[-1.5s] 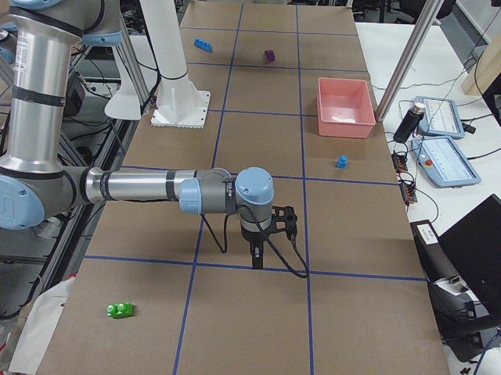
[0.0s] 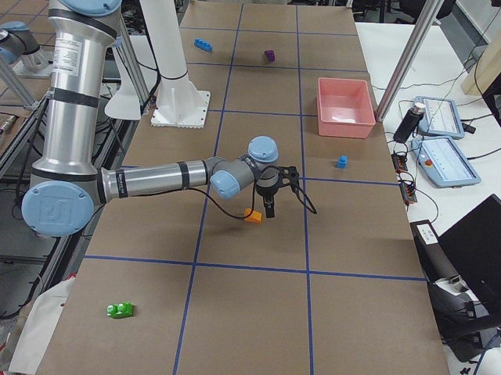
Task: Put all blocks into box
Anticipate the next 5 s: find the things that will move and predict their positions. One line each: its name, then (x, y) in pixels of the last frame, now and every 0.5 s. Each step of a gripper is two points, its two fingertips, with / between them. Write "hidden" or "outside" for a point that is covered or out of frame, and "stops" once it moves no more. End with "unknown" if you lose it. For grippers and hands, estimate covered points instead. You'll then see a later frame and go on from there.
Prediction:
orange block: (253, 216) (253, 215) (253, 214) (260, 205) (289, 172) (318, 139) (332, 125) (342, 116) stops
robot's left gripper: outside outside outside outside outside outside outside outside outside (283, 26)/(275, 29) (276, 45)/(266, 50)
robot's right gripper: (268, 194)/(270, 215) (259, 202)/(260, 221) (256, 213)/(256, 222) (259, 207)/(259, 214) (292, 171)/(293, 178) (334, 123)/(335, 130) (356, 98)/(356, 104) (352, 97)/(351, 104) (347, 90)/(346, 103) (336, 89)/(335, 102) (323, 92)/(324, 106)

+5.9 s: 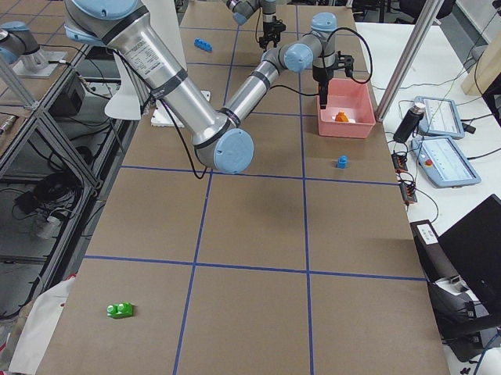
purple block: hidden hidden hidden hidden (335, 67) (341, 94) hidden hidden hidden hidden (339, 99)
small blue block: (342, 162) (342, 162) (342, 162) (342, 162) (342, 162) (342, 162) (342, 162) (343, 158) (348, 134) (353, 110) (352, 100)
robot's left gripper: (274, 50)/(264, 55) (271, 54)/(267, 55) (273, 52)/(270, 54) (296, 55)/(295, 57) (336, 63)/(338, 64) (346, 71)/(350, 74) (339, 70)/(344, 75) (337, 70)/(342, 75) (337, 70)/(342, 75) (324, 62)/(327, 67) (305, 47)/(303, 52)
robot's right gripper: (323, 94)/(323, 109) (323, 94)/(323, 109) (324, 95)/(324, 110) (332, 107)/(334, 122) (350, 127)/(353, 143) (353, 140)/(356, 156) (345, 146)/(347, 161) (339, 156)/(341, 170) (342, 159)/(343, 165) (361, 120)/(360, 126) (350, 92)/(347, 100)

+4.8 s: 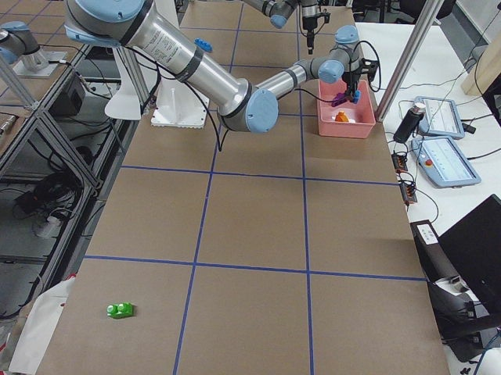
small blue block: (355, 96) (347, 105) (339, 113) (333, 120) stops
long blue block: (203, 45) (203, 45) (203, 45) (203, 45) (203, 45) (203, 45) (204, 46) (209, 46) (232, 48) (258, 51) (296, 57)
robot's left gripper: (313, 53)/(312, 58) (291, 42)/(288, 47) (256, 39)/(249, 44) (231, 37)/(223, 42) (216, 41)/(207, 46) (208, 43)/(200, 48) (206, 44)/(198, 49) (208, 47)/(204, 49) (227, 52)/(225, 54) (258, 51)/(256, 53) (294, 51)/(294, 53)
robot's right gripper: (357, 98)/(355, 104) (341, 85)/(338, 97) (320, 87)/(319, 100) (302, 105)/(301, 120) (296, 111)/(296, 126) (296, 111)/(296, 126) (296, 110)/(296, 125) (297, 111)/(296, 126) (297, 120)/(298, 135) (291, 140)/(295, 156) (282, 164)/(288, 182)

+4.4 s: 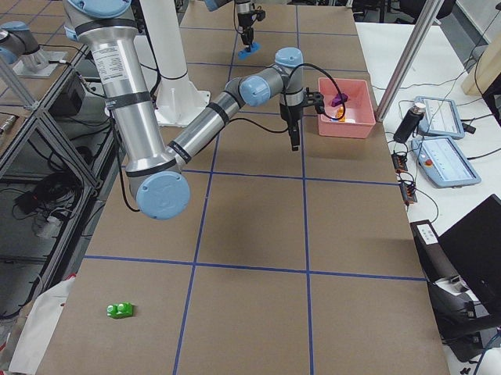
long blue block: (249, 50) (287, 55) (322, 62) (328, 79) (333, 97) (338, 113) stops
green block: (120, 310) (120, 310) (120, 310) (120, 310) (120, 310) (120, 310) (120, 310) (120, 310) (124, 310) (137, 308) (150, 307)
robot's left gripper: (250, 51)/(248, 53) (285, 49)/(284, 51) (321, 60)/(322, 62) (339, 69)/(342, 74) (330, 68)/(336, 75) (323, 64)/(328, 71) (320, 63)/(324, 69) stops
robot's right gripper: (292, 134)/(295, 150) (285, 158)/(291, 175) (270, 183)/(276, 203) (254, 198)/(258, 219) (228, 216)/(230, 239) (183, 255)/(180, 281) (140, 289)/(134, 318) (127, 292)/(120, 321) (118, 293)/(114, 322) (118, 300)/(116, 321) (126, 305)/(125, 316)

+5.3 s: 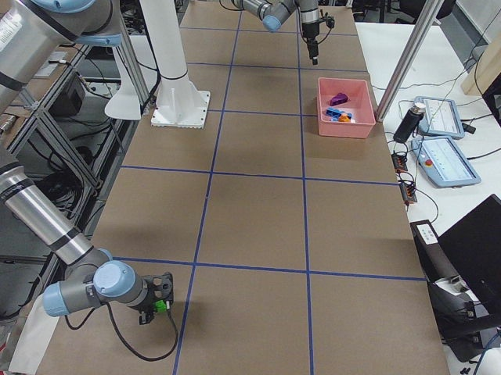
green block: (158, 305) (223, 252) (287, 198) (336, 153) (341, 137) (345, 120) hidden hidden hidden hidden (346, 117)
robot's left gripper: (313, 61)/(316, 66) (302, 53)/(302, 60) (301, 48)/(299, 55) (305, 40)/(301, 48) (307, 34)/(303, 42) (307, 34)/(302, 42) (297, 31)/(293, 39) (285, 10)/(282, 16) outside/(273, 3) outside outside
robot's right gripper: (149, 301)/(149, 312) (232, 278)/(233, 289) (313, 210)/(314, 219) (338, 136)/(338, 142) (349, 105)/(349, 111) (348, 97)/(347, 110) (351, 109)/(351, 123) (342, 154)/(345, 173) (319, 198)/(323, 222) (281, 230)/(282, 257) (257, 239)/(255, 267)

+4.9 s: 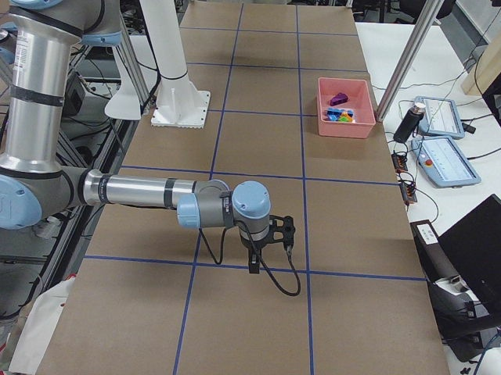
robot's right gripper: (258, 240)/(257, 267) (257, 234)/(255, 261) (259, 233)/(256, 259) (260, 232)/(257, 259) (261, 231)/(260, 257) stops

